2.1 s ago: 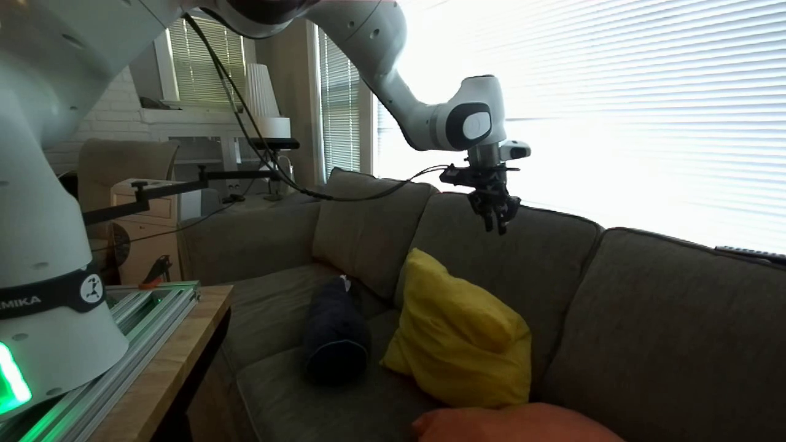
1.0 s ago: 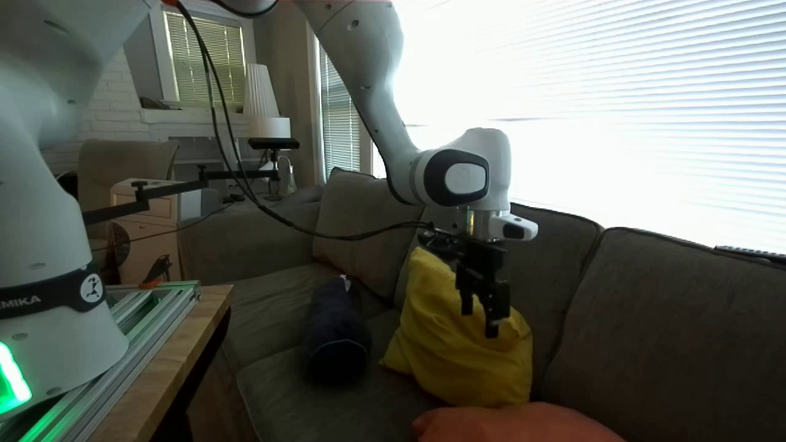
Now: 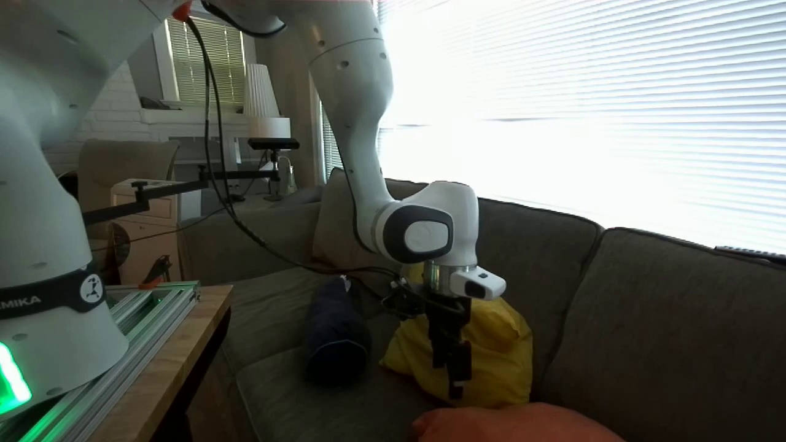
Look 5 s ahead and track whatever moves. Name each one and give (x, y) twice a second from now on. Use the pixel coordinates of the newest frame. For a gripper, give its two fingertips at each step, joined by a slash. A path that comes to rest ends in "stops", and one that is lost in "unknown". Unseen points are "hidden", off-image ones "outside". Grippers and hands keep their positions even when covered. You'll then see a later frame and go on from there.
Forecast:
orange pillow: (518, 435) (518, 435) (518, 435) (518, 435) (518, 435) (518, 435) (518, 435) (522, 433) (546, 423) (572, 398) (580, 394)
gripper: (455, 396)/(440, 368) (505, 426)/(484, 399) outside outside/(556, 429) outside/(553, 419) outside outside outside (584, 390)/(582, 389) (555, 322)/(554, 321) (568, 318)/(566, 317)

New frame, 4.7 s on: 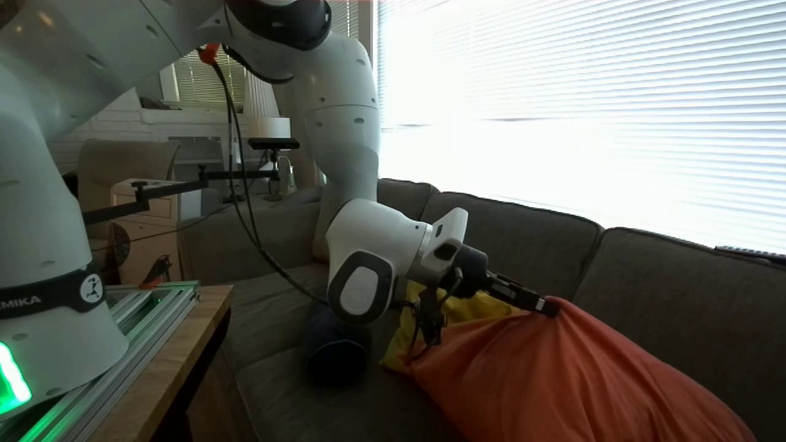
orange pillow: (577, 388) (582, 397) (608, 380) (628, 366) (641, 373) (650, 392) stops
gripper: (553, 308)/(551, 307) (572, 327)/(570, 326) (594, 299)/(592, 298) (627, 275)/(624, 275) (656, 289)/(652, 289) (673, 334)/(670, 333) (659, 381)/(656, 379) (660, 395)/(657, 393) (664, 396)/(642, 377) (663, 390)/(626, 354) (645, 377)/(612, 344)

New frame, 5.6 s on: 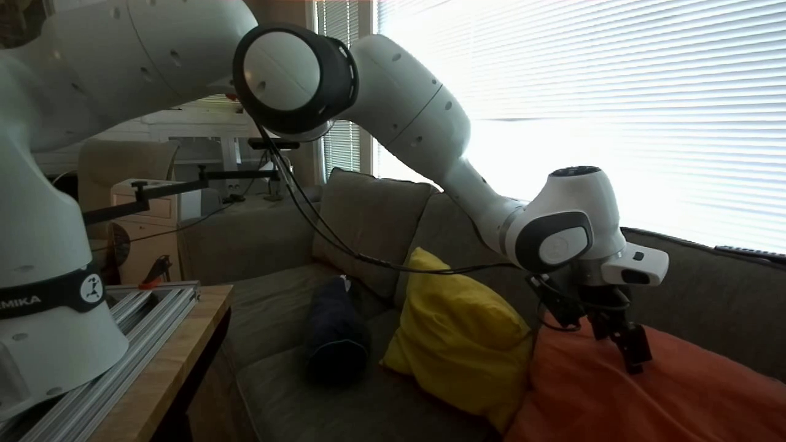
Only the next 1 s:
gripper: (635, 371)/(604, 339) (598, 352)/(567, 320) (580, 359)/(548, 327)

